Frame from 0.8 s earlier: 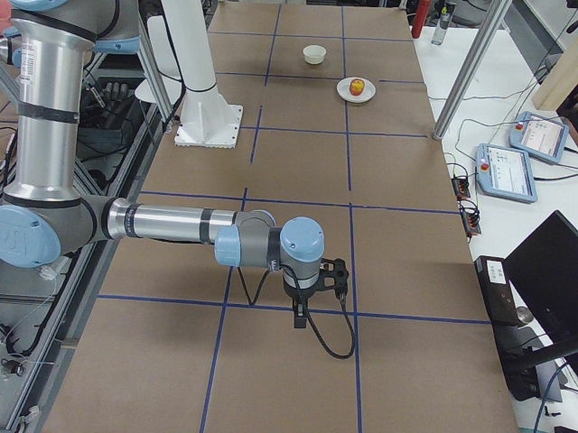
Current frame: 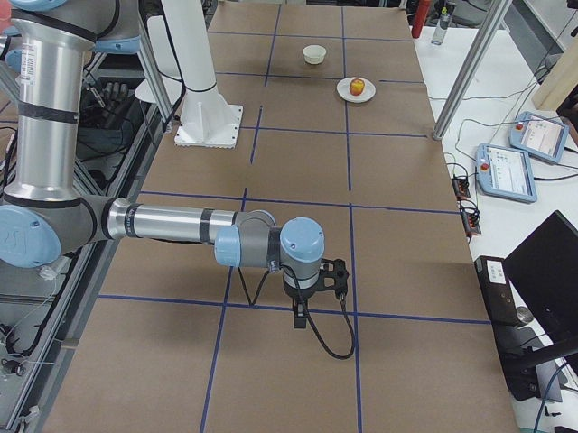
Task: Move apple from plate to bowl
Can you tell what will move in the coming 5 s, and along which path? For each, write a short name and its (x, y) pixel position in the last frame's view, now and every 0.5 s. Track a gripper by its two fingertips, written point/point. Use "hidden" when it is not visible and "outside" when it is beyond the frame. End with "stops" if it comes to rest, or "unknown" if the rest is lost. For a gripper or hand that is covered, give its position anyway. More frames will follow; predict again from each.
yellow-red apple: (357, 88) (357, 88) (357, 88) (357, 88) (357, 88) (357, 88) (357, 87) (361, 78) (358, 62) (341, 35) (327, 17)
right gripper: outside outside (358, 36)/(358, 27) (359, 48)/(358, 39) (360, 70)/(358, 60) (360, 86)/(356, 77) (356, 94)/(353, 85) (360, 85)/(358, 77) (355, 69)/(354, 61) (338, 42)/(338, 35) (323, 25)/(323, 17)

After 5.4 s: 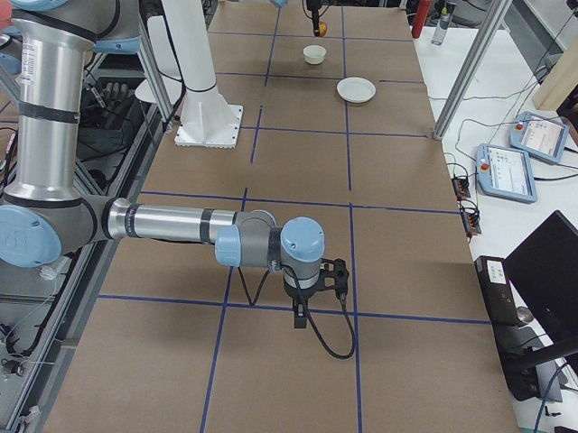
yellow-red apple: (320, 29) (317, 40) (315, 50) stops
right gripper: (317, 36)/(316, 29) (315, 47)/(314, 39) (313, 56)/(312, 49) (314, 55)/(313, 47) (318, 41)/(317, 33) (323, 27)/(321, 19) outside outside outside outside outside

